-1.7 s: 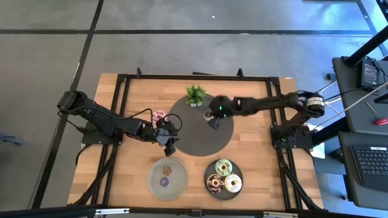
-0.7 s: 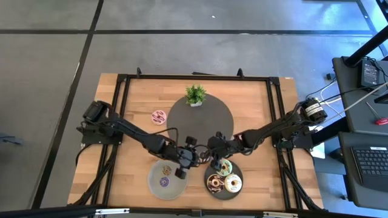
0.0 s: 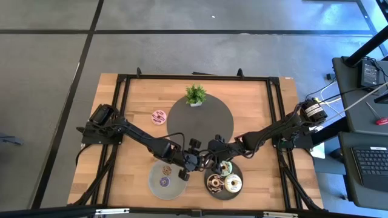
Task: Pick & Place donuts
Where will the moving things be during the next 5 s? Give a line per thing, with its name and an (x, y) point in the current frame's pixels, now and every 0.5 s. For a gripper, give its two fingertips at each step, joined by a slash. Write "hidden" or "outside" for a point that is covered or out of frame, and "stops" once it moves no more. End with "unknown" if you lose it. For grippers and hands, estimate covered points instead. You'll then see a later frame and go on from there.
small chocolate donut: (204, 160) (204, 160) (204, 160) (200, 157) (192, 161) (182, 170) (174, 177) stops
robot's left gripper: (202, 159)/(201, 163) (201, 158)/(200, 162) (200, 159)/(200, 160) (199, 159)/(199, 159) (180, 166)/(180, 166) (173, 180)/(173, 180) (173, 179)/(173, 179) (173, 180)/(173, 180) (173, 179)/(173, 179) (173, 178)/(172, 180) (173, 163)/(173, 166)
robot's right gripper: (204, 158)/(204, 157) (204, 158)/(204, 158) (203, 158)/(203, 157) (203, 159)/(204, 156) (214, 149)/(216, 143) stops

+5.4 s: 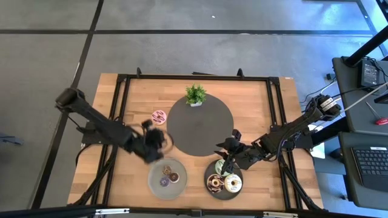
large pink striped donut: (159, 117) (159, 117) (163, 119) (166, 121) (173, 126) (185, 138) (197, 150) (199, 152) (200, 152) (201, 152) (209, 167)
robot's left gripper: (165, 135)/(166, 139) (153, 116)/(156, 120) (158, 118)/(160, 122) (159, 122)/(159, 122) (174, 134)/(174, 134) (191, 152)/(191, 152) (197, 155)/(197, 155) (197, 154)/(197, 154) (199, 155)/(199, 155) (200, 155)/(200, 156) (197, 154)/(197, 160)
robot's right gripper: (215, 152)/(217, 146) (214, 148)/(216, 143) (213, 145)/(216, 139) (214, 145)/(216, 139) (213, 144)/(215, 139) (202, 148)/(204, 142) (201, 152)/(204, 141) (201, 152)/(203, 143) (201, 151)/(203, 144) (202, 149)/(203, 146) (202, 148)/(203, 147)

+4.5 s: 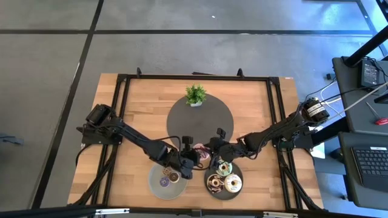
large pink striped donut: (201, 152) (209, 167) (218, 182) (222, 180) (224, 178) stops
robot's left gripper: (200, 155)/(200, 156) (197, 154)/(197, 160) (189, 147)/(190, 154) (191, 145)/(192, 152) (191, 145)/(192, 153) (191, 149)/(191, 156) (185, 141)/(186, 148) (192, 161)/(190, 168) (178, 148)/(177, 155) (161, 123)/(161, 130) (155, 124)/(154, 130)
robot's right gripper: (202, 149)/(203, 146) (202, 148)/(203, 147) (215, 180)/(215, 179) (223, 175)/(223, 173) (224, 174)/(225, 171) (223, 176)/(224, 167) (227, 172)/(227, 163) (223, 172)/(223, 163) (221, 159)/(222, 150) (219, 147)/(220, 139) (234, 136)/(233, 128)

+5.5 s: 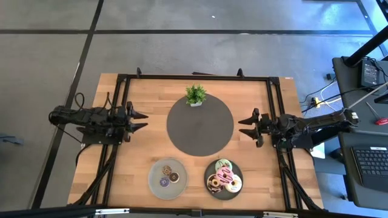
robot's right gripper: (239, 130)/(238, 123) (240, 127)/(239, 120) (240, 127)/(239, 119) (240, 128)/(239, 121) (242, 121)/(242, 114) (243, 118)/(244, 111) stops

